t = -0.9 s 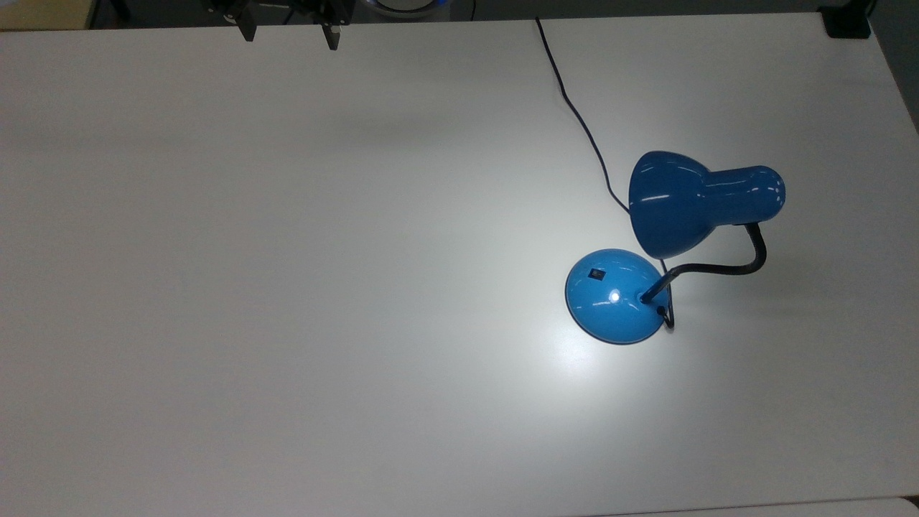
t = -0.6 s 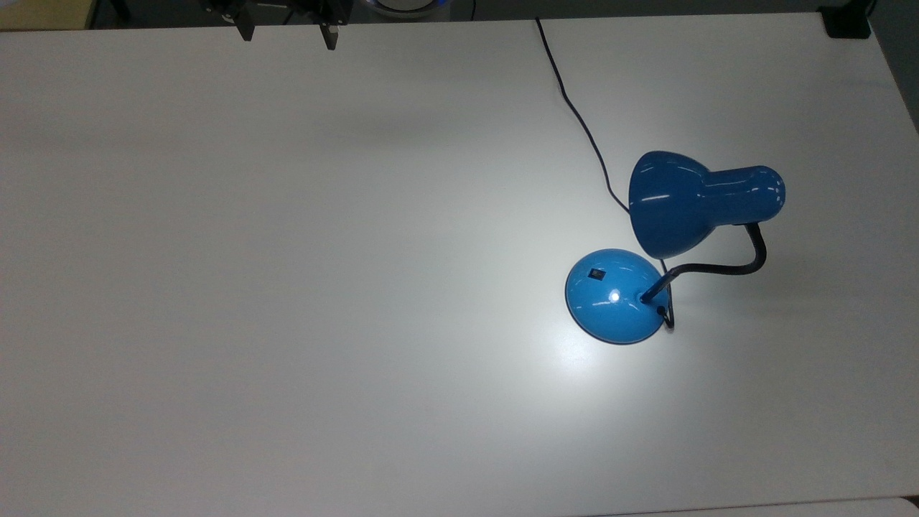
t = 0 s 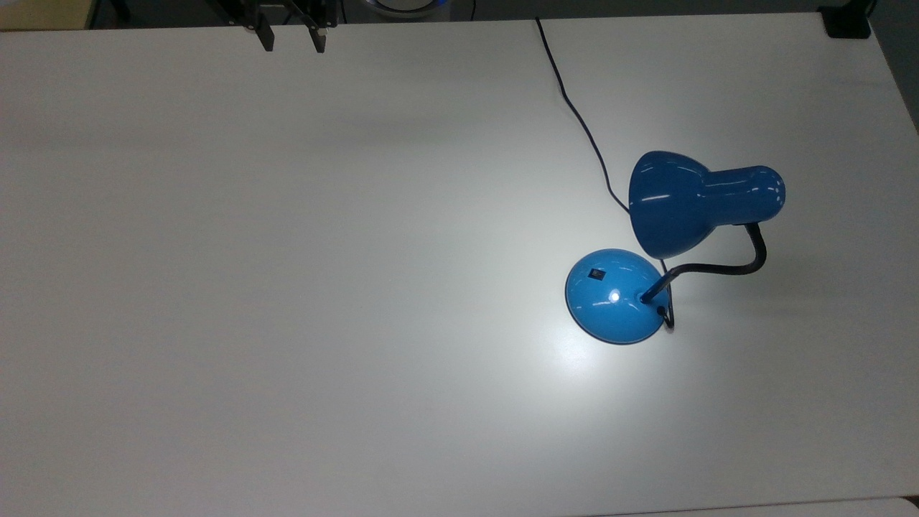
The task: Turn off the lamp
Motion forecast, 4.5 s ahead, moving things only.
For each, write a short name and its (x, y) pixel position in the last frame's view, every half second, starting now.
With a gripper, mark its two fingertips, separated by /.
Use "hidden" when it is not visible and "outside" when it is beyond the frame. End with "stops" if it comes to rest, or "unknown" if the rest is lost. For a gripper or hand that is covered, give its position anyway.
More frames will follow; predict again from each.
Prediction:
gripper: (273, 43)/(322, 46) (376, 89)/(377, 89) (489, 173)/(489, 172) (564, 229)/(565, 228) (580, 252)/(581, 252) (592, 270)/(592, 269) (594, 272)/(595, 272) (478, 194)/(479, 194) (341, 85)/(351, 84) (266, 35)/(330, 35)

